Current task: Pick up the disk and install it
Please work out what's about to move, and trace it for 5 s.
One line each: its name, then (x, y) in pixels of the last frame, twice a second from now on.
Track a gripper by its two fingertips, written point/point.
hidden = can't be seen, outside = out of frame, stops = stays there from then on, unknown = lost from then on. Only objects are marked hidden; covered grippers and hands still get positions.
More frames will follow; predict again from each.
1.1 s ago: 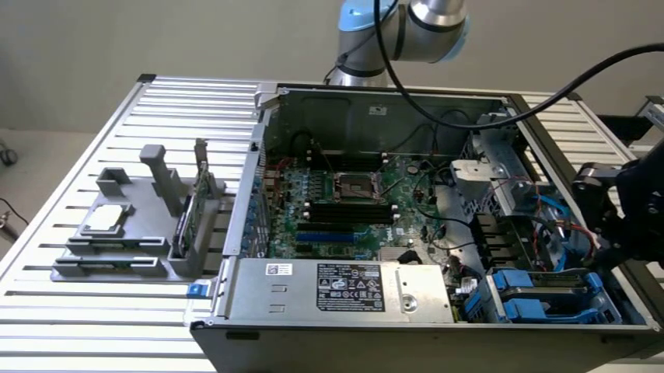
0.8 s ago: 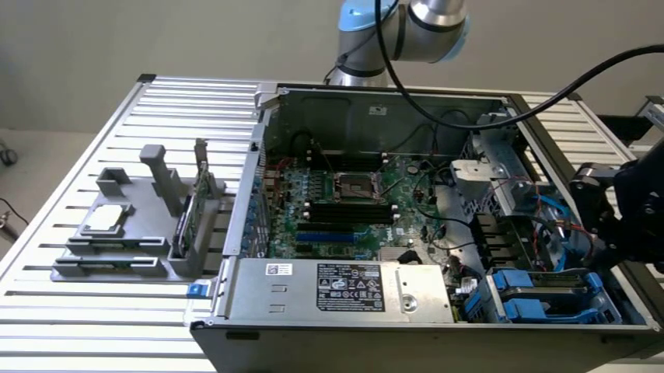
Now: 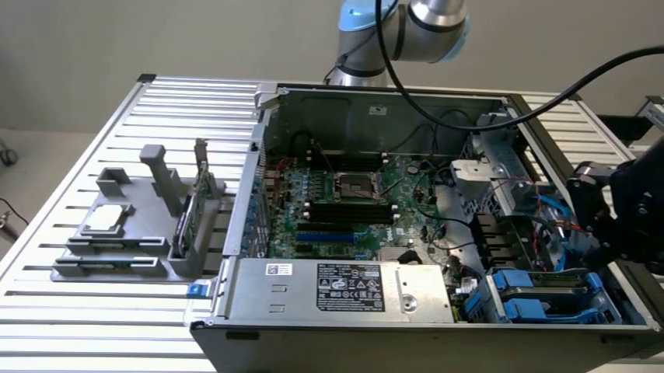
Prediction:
gripper: (594, 263)/(593, 263) (592, 259)/(591, 258) (591, 260)/(590, 259) (598, 268)/(582, 255) (604, 276)/(573, 251) (602, 279)/(572, 253) (595, 278)/(574, 259) (593, 280)/(573, 261) stops

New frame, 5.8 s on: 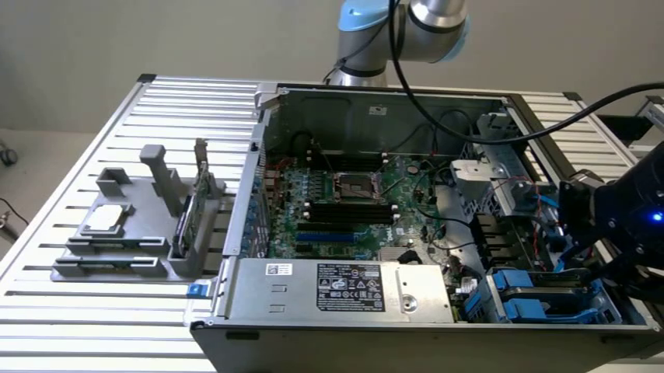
gripper: (588, 279)/(570, 260) (588, 278)/(571, 259) (588, 277)/(570, 258) (588, 275)/(571, 255) (588, 273)/(571, 254) (586, 270)/(573, 255) (580, 266)/(574, 260) (576, 267)/(571, 260) stops

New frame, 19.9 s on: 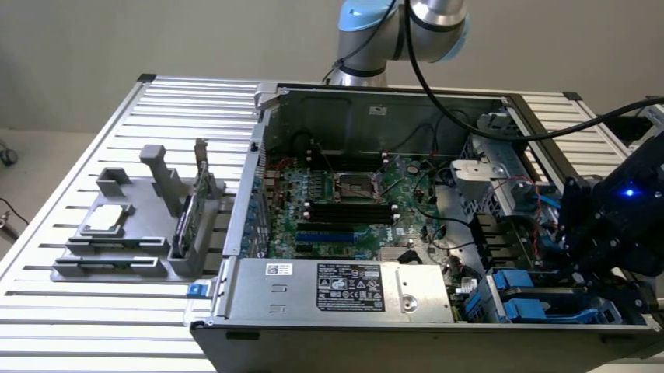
gripper: (564, 280)/(560, 273) (563, 281)/(559, 273) (562, 281)/(559, 274) (563, 283)/(558, 272) (572, 284)/(562, 263) (582, 278)/(571, 256) (593, 271)/(582, 249) (586, 270)/(575, 247) (564, 269)/(553, 247) (551, 269)/(541, 247) (551, 269)/(541, 247)

